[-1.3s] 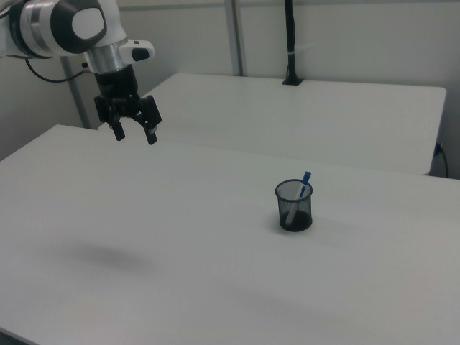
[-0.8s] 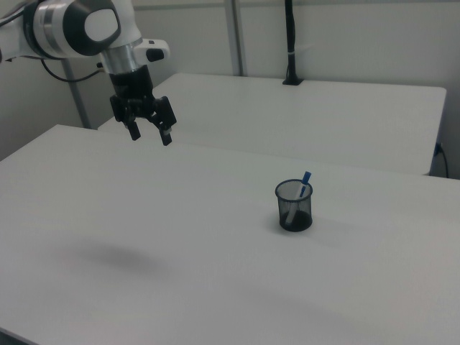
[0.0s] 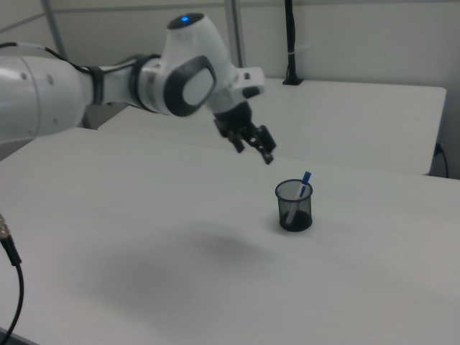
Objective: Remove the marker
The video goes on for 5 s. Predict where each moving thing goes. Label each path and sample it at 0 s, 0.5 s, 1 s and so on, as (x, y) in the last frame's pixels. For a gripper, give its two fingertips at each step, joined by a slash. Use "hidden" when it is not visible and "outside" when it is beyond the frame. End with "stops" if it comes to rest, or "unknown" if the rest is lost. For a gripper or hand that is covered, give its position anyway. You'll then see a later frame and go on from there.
blue and white marker: (298, 198) (298, 198) (298, 198) (298, 198) (297, 198) (294, 195) (273, 175) (253, 170) (234, 188) (221, 201) (222, 204)
gripper: (269, 161)/(243, 151) (320, 172)/(295, 159) (329, 178)/(305, 166) (321, 183)/(300, 170) (315, 181)/(309, 177) (316, 173)/(312, 170) (311, 129)/(306, 128) (258, 149)/(253, 148) (238, 179)/(234, 178) (238, 182)/(223, 179) (214, 163)/(187, 160)

